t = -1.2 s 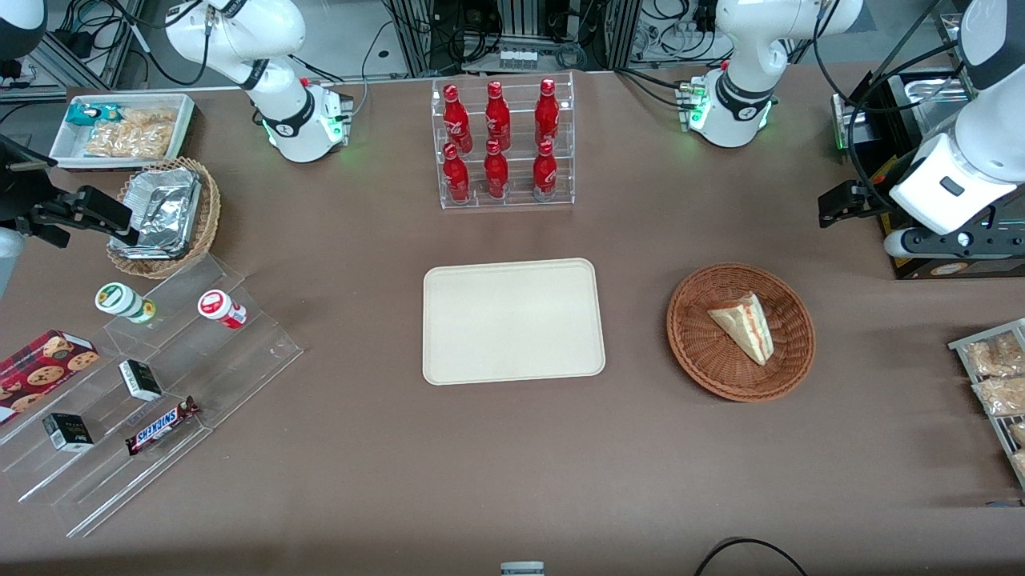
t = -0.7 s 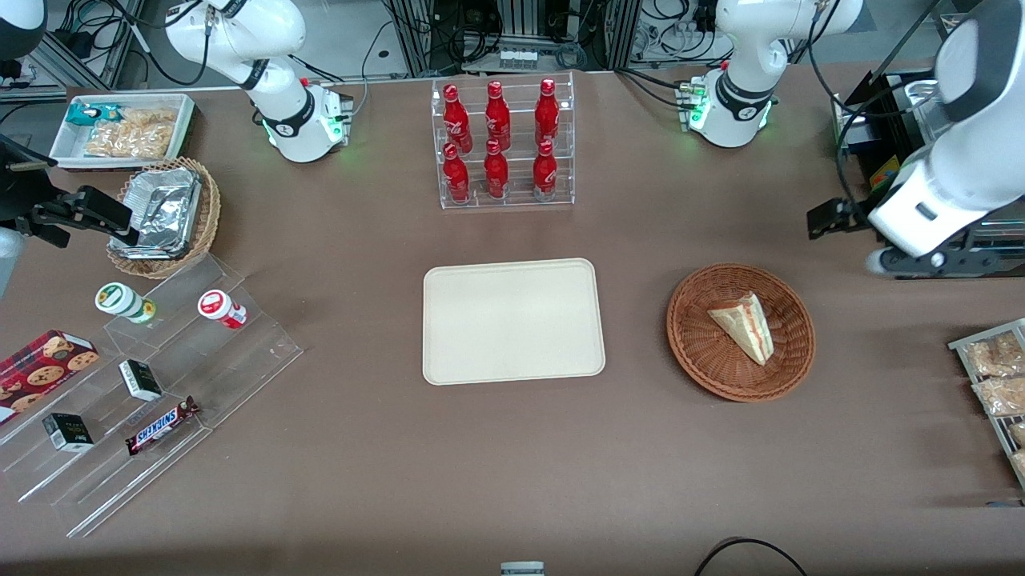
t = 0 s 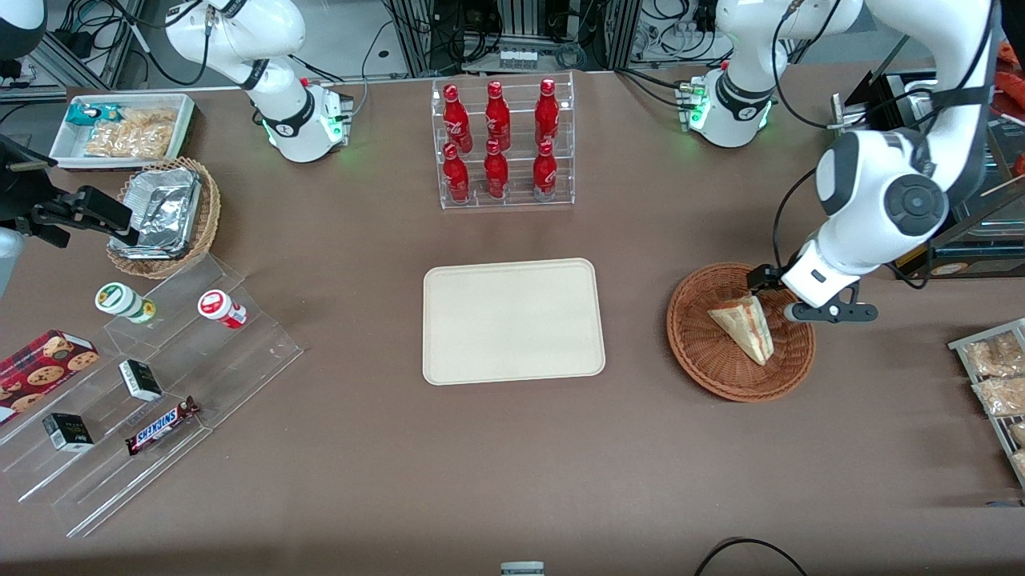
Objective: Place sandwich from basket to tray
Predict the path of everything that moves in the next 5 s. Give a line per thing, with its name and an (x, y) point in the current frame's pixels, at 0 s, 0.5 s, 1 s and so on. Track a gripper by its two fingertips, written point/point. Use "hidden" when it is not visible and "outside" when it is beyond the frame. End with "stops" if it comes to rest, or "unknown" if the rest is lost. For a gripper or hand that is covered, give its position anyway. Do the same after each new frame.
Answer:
triangular sandwich: (743, 326) (743, 326) (743, 326) (743, 326) (725, 329) (650, 331) (580, 326) (527, 321) (520, 321) (513, 320) (511, 320)
gripper: (756, 290)/(804, 291) (746, 310)/(783, 289) (735, 325)/(765, 298) (737, 324)/(755, 306) (732, 315)/(739, 311) (656, 311)/(663, 309) (573, 303)/(580, 303) (520, 296)/(527, 295) (507, 304)/(519, 302) (500, 301)/(544, 296) (578, 305)/(626, 292)

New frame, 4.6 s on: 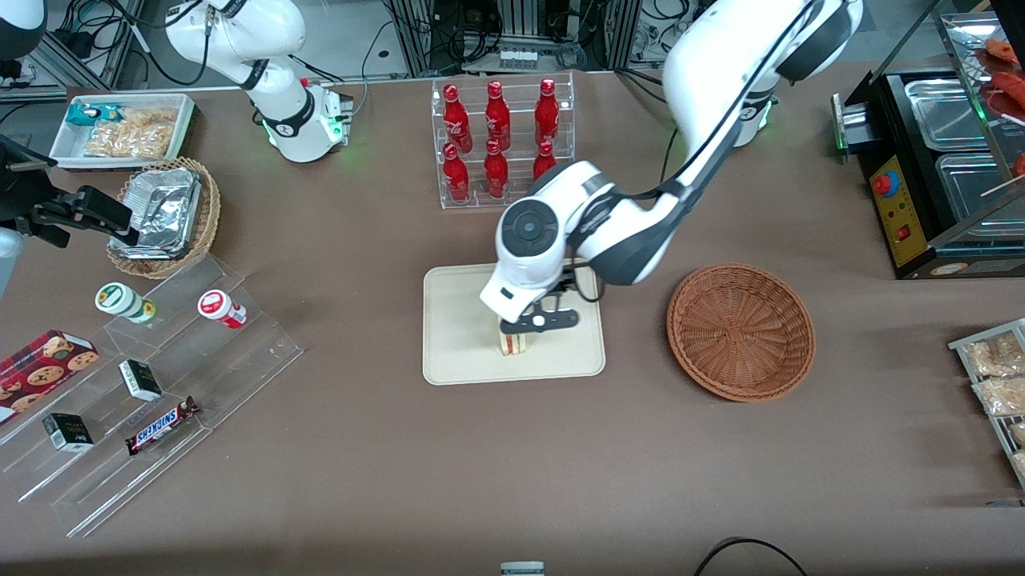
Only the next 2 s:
gripper: (510, 298)/(556, 292) (598, 310)/(647, 297) (679, 297)/(732, 286) (745, 259)/(802, 254) (804, 235)/(867, 236)

